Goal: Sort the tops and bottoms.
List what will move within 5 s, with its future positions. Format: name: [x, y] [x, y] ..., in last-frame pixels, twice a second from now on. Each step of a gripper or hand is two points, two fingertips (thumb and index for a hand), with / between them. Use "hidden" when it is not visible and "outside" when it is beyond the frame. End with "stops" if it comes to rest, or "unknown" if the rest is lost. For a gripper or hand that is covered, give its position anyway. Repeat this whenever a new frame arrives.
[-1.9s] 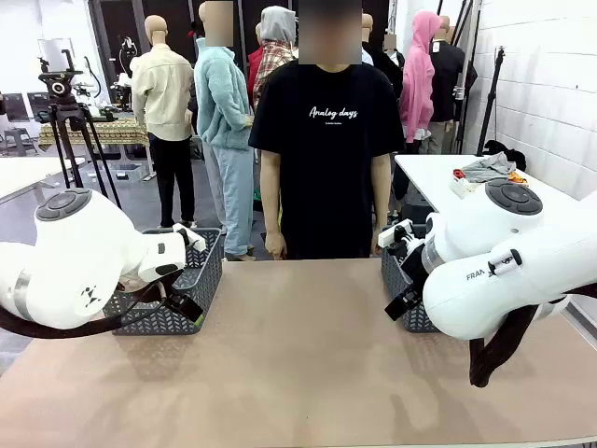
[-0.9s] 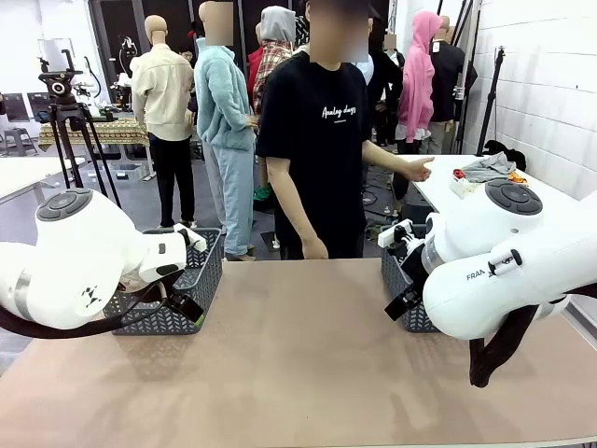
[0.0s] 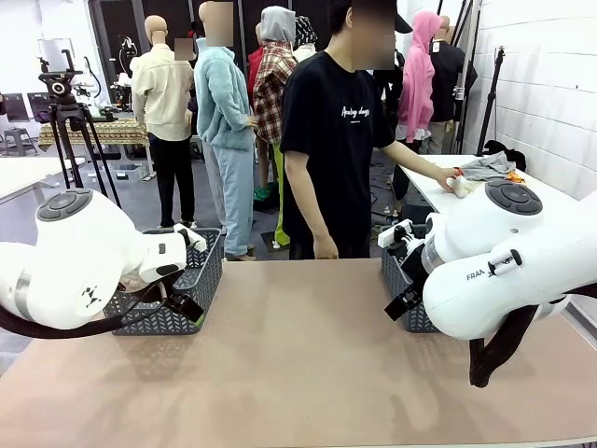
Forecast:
translucent white plastic basket: [486, 187] [466, 184] [397, 185] [329, 190] [278, 220] [284, 278] [286, 275] [285, 268] [284, 268] [263, 203] [259, 140]
pale yellow garment: [478, 189] [461, 187] [394, 190] [326, 197] [269, 224] [281, 278] [284, 276] [284, 271] [282, 274] [287, 288] [284, 283]
white garment with black print: hidden hidden hidden [328, 188] [280, 205] hidden hidden hidden hidden [298, 297] [294, 295]
red-orange garment: [487, 176] [470, 172] [398, 172] [330, 176] [297, 214] [308, 293] [310, 297] [310, 295] [310, 295] [308, 300] [307, 300]
gray garment: [488, 168] [471, 165] [400, 163] [336, 168] [308, 198] hidden [303, 301] [303, 301] [303, 301] [298, 301] [297, 301]
hand on the left: [337, 257]/[331, 264] [385, 233]/[380, 244] [340, 195]/[335, 210] [294, 162]/[288, 181] [263, 161]/[256, 182] [311, 213]/[301, 227] [317, 214]/[312, 228] [300, 198]/[307, 210] [303, 196]/[292, 203] [262, 126]/[251, 133] [207, 101]/[199, 117]
hand on the right: [460, 172]/[453, 191] [438, 161]/[434, 179] [405, 165]/[404, 183] [364, 171]/[365, 189] [310, 196]/[304, 215] [326, 251]/[324, 273] [340, 261]/[342, 283] [337, 232]/[337, 245] [300, 198]/[290, 207] [301, 248]/[301, 262] [320, 205]/[312, 219]
robot's left gripper: [199, 323]/[169, 304] [199, 323]/[169, 304] [199, 323]/[169, 304] [199, 323]/[169, 304] [199, 323]/[169, 304] [199, 323]/[169, 304] [199, 323]/[169, 304] [199, 323]/[169, 304] [200, 287]/[169, 266] [173, 236]/[137, 214] [164, 229]/[127, 208]
robot's right gripper: [420, 297]/[390, 318] [420, 297]/[390, 318] [420, 297]/[390, 318] [420, 297]/[390, 318] [420, 297]/[390, 318] [420, 297]/[390, 318] [420, 297]/[390, 318] [420, 297]/[390, 318] [430, 259]/[398, 279] [472, 190]/[433, 205] [490, 185]/[450, 199]

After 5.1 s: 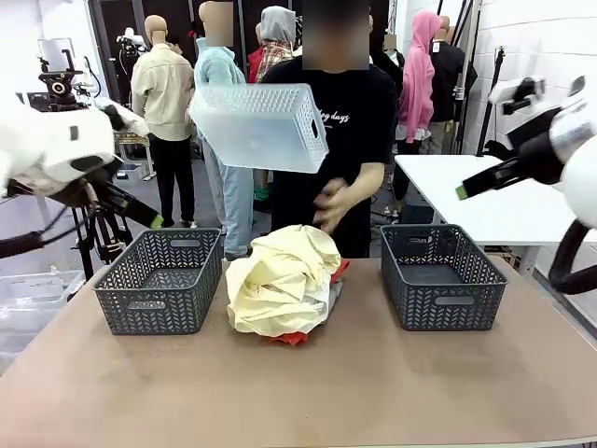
translucent white plastic basket: [259, 127] [353, 152] [436, 170] [469, 177] stops
hand on the left: [196, 98]/[188, 117] [317, 143]/[312, 157] [334, 177]/[336, 188] [318, 210]/[319, 219] [278, 241]/[273, 250] [284, 238]/[280, 247] [290, 229]/[287, 237] outside outside outside outside
hand on the right: [325, 191]/[314, 205] [382, 154]/[373, 169] [424, 162]/[421, 182] [426, 190]/[429, 206] [403, 231]/[409, 239] [390, 234]/[395, 245] outside outside outside outside outside
robot's left gripper: [154, 222]/[116, 202] [123, 210]/[85, 193] [133, 213]/[96, 198] [131, 212]/[94, 197] [131, 212]/[94, 197] [131, 212]/[94, 197] [131, 212]/[94, 197] [131, 212]/[94, 197] [151, 199]/[114, 177] [217, 203]/[184, 180] [225, 210]/[193, 189]

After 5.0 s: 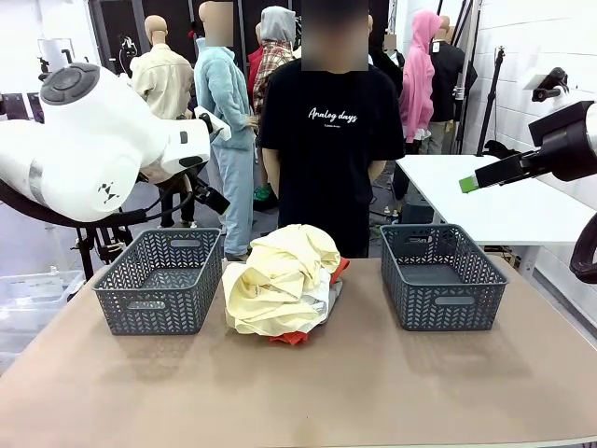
robot's left gripper: [225, 210]/[193, 189] [239, 217]/[210, 197] [290, 231]/[265, 213] [300, 234]/[275, 219] [305, 249]/[280, 236] [305, 255]/[280, 242] [305, 257]/[280, 245] [304, 262]/[280, 251] [293, 268]/[281, 263] [287, 262]/[286, 262] [283, 252]/[282, 251]

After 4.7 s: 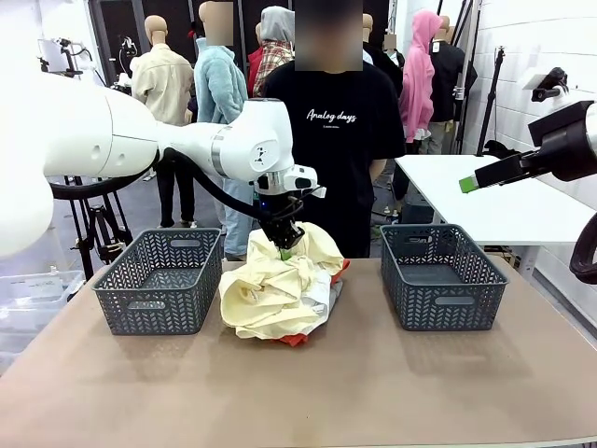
pale yellow garment: [280, 281] [279, 280] [281, 263] [288, 242] [298, 226] [299, 223] [299, 204] [299, 185] [298, 177] stops
hand on the left: outside outside outside outside outside outside outside [262, 248]/[255, 254] [229, 227]/[220, 230] [180, 183]/[170, 186] [173, 165]/[165, 180]
robot's left gripper: [287, 259]/[286, 259] [284, 254]/[283, 253] [292, 224]/[291, 224] [299, 166]/[298, 166] [310, 157]/[309, 156] [310, 154]/[309, 154] [301, 96]/[300, 95] stops

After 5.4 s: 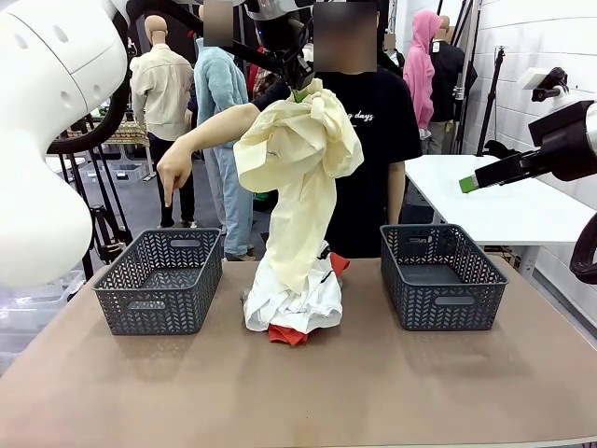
pale yellow garment: [298, 177] [294, 172] [247, 147] [183, 118] [177, 127] [166, 148] [155, 172] [147, 193] [150, 203] [151, 227] [153, 252]
hand on the left: [178, 183]/[168, 206] [177, 176]/[167, 198] [172, 170]/[163, 191] [167, 165]/[159, 185] outside outside outside outside [271, 232]/[263, 242] [276, 242]/[270, 250] [279, 245]/[273, 253]
hand on the right: [382, 249]/[387, 257] [378, 250]/[382, 257] [376, 250]/[380, 258] stops
robot's left gripper: [302, 98]/[301, 97] [302, 98]/[301, 97] [244, 45]/[243, 44] [177, 31]/[176, 30] [172, 35]/[171, 34] [162, 54]/[161, 53] [116, 82]/[114, 81] [142, 124]/[140, 123] [146, 138]/[144, 137] [150, 172]/[149, 171] [156, 225]/[155, 225]

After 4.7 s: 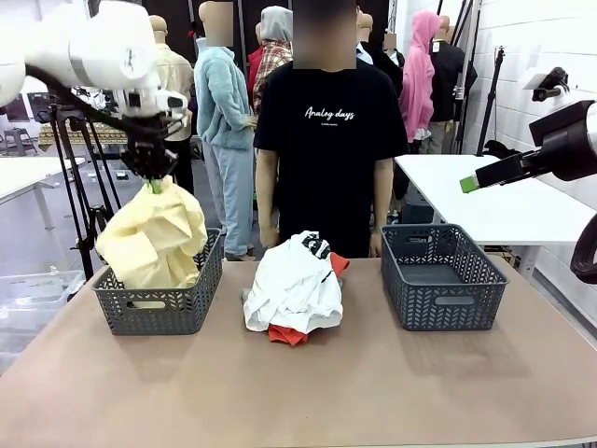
pale yellow garment: [152, 242] [154, 259] [156, 266] [157, 266] stops
robot's left gripper: [155, 196]/[154, 196] [158, 234]/[157, 234] [170, 244]/[169, 244] [171, 243]/[164, 243] [176, 236]/[151, 234] [180, 228]/[143, 226] [180, 225]/[143, 223] [180, 225]/[144, 223] [180, 225]/[144, 223] [180, 225]/[144, 223] [170, 199]/[131, 199]

